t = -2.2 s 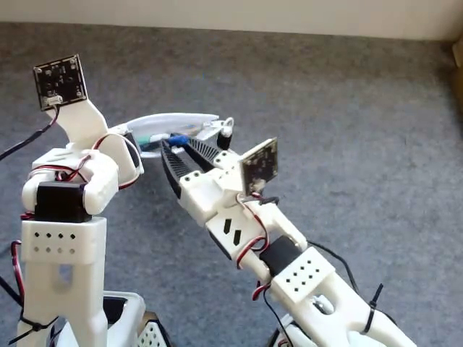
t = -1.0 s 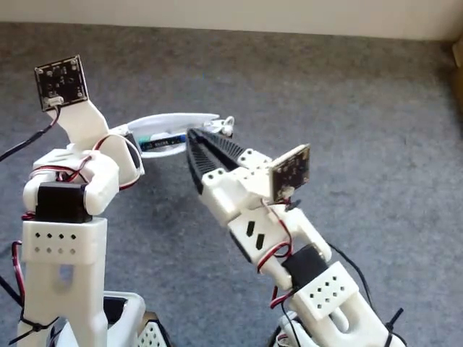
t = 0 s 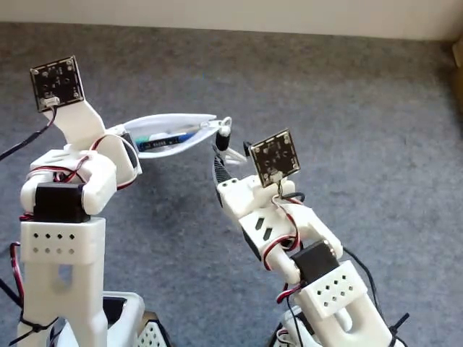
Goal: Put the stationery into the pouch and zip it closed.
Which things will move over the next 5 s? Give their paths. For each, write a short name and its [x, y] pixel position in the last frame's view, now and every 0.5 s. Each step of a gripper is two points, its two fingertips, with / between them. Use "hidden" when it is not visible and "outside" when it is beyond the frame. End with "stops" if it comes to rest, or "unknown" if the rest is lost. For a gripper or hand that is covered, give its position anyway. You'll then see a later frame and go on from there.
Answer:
translucent zipper pouch: [168, 136] [168, 136] [168, 136] [167, 136] [166, 139] [168, 147] [175, 152] [183, 148] [205, 148] [230, 150] [254, 152]
blue-capped marker: [165, 142] [165, 142] [165, 142] [165, 142] [165, 144] [170, 153] [181, 163] [191, 166] [210, 179] [239, 174] [269, 164]
green and white glue stick: [150, 140] [150, 140] [150, 140] [150, 140] [149, 141] [154, 145] [167, 150] [184, 150] hidden hidden hidden
left gripper: [125, 136]/[133, 158] [125, 136]/[133, 158] [125, 136]/[133, 158] [125, 136]/[133, 158] [123, 137]/[132, 159] [130, 141]/[136, 164] [150, 143]/[150, 169] [173, 138]/[170, 164] [211, 150]/[200, 176] [216, 157]/[214, 186] [212, 162]/[224, 194]
right gripper: [213, 145]/[245, 142] [211, 142]/[242, 138] [208, 140]/[238, 135] [210, 137]/[224, 133] [213, 144]/[225, 141] [223, 168]/[236, 165] [233, 196]/[245, 190] [235, 213]/[248, 208] [236, 217]/[248, 213] [244, 213]/[257, 209] [254, 208]/[267, 204]

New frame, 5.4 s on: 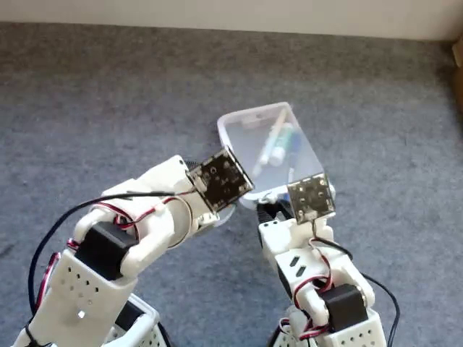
translucent zipper pouch: [273, 154] [281, 152] [281, 152] [282, 151] stops
green and white glue stick: [282, 145] [283, 139] [283, 139] [283, 138] [285, 135] stops
left gripper: [209, 166]/[231, 200] [231, 185]/[248, 213] [241, 174]/[257, 205] [243, 172]/[260, 202] [246, 170]/[263, 198] [236, 171]/[255, 198] [235, 174]/[255, 200] [235, 178]/[254, 205] [240, 179]/[258, 206] [251, 173]/[267, 199] [259, 173]/[268, 194]
right gripper: [263, 203]/[276, 200] [264, 196]/[281, 192] stops

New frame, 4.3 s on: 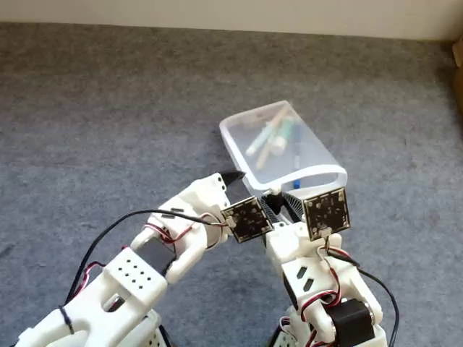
translucent zipper pouch: [282, 150] [283, 150] [283, 146] [279, 143] [272, 149] [267, 152] [265, 154] [263, 155] [262, 154] [260, 154] [257, 156]
blue-capped marker: [297, 156] [297, 155] [295, 146] [286, 141] [274, 145] [266, 148] [262, 149] [260, 150] [258, 150] stops
green and white glue stick: [283, 136] [283, 135] [282, 132] [277, 130] [268, 136] [262, 141] [258, 143] [255, 143] [253, 143] stops
beige pen: [272, 138] [272, 138] [270, 135] [265, 133] [257, 140] [251, 145] [248, 146] [246, 147] [244, 148] [242, 149] [240, 150]
left gripper: [247, 173]/[264, 200] [258, 173]/[272, 197] [260, 173]/[261, 189] [255, 168]/[255, 181] [252, 173]/[253, 184] [251, 176]/[251, 186] [249, 175]/[254, 190] [245, 174]/[256, 194] [248, 174]/[255, 190] [250, 175]/[253, 186] [248, 175]/[249, 184]
right gripper: [263, 195]/[280, 191] [260, 198]/[276, 194] [265, 197]/[282, 193] [274, 192]/[292, 189] [284, 184]/[302, 181] [294, 178]/[313, 174] [297, 176]/[316, 172] [292, 178]/[311, 173] [293, 177]/[312, 173] [294, 177]/[313, 173] [300, 175]/[319, 170]

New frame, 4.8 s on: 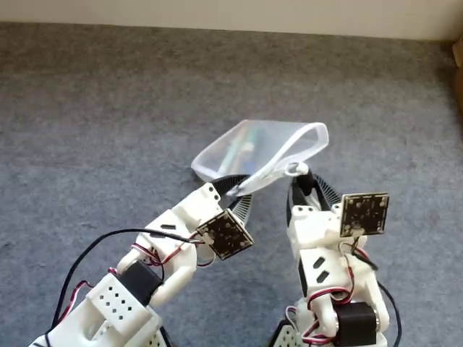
translucent zipper pouch: [259, 154] [255, 158] [251, 162] [247, 166] [226, 155] [205, 145] [184, 127] [150, 136] [114, 165] [139, 184] [151, 196]
green and white glue stick: [250, 143] hidden hidden hidden hidden hidden hidden hidden [100, 172] [120, 185] [132, 192]
left gripper: [251, 175]/[252, 184] [242, 176]/[245, 184] [234, 177]/[238, 185] [225, 179]/[230, 185] [204, 164]/[210, 172] [183, 150]/[191, 159] [161, 138]/[169, 147] [150, 138]/[158, 149] [152, 149]/[160, 161] [180, 173]/[191, 190] [194, 188]/[210, 213]
right gripper: [294, 177]/[313, 173] [308, 171]/[328, 167] [321, 165]/[342, 160] [335, 158]/[357, 154] [330, 162]/[359, 160] [326, 166]/[361, 165] [328, 166]/[362, 169] [331, 166]/[363, 170] stops

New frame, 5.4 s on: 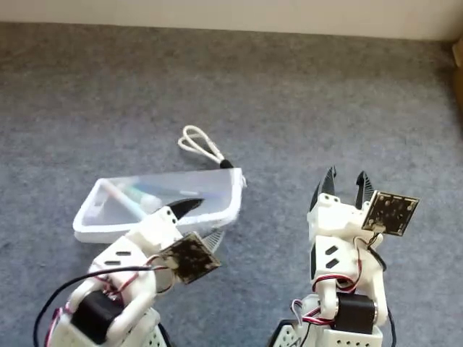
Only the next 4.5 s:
translucent zipper pouch: [161, 205] [165, 215] [170, 224] stops
green and white glue stick: [142, 198] hidden hidden [148, 207] stops
beige pen: [130, 203] [139, 210] [147, 218] stops
left gripper: [205, 200]/[225, 231] [184, 191]/[196, 209] [163, 183]/[168, 187] [137, 184]/[140, 184] [131, 203]/[135, 205] [135, 215]/[138, 216] [132, 220]/[136, 222] stops
right gripper: [333, 166]/[363, 171] [333, 167]/[352, 170] [332, 168]/[341, 169] [321, 184]/[326, 184] [309, 212]/[313, 212] [304, 223]/[309, 223] [303, 229]/[307, 228] [301, 241]/[305, 240] stops

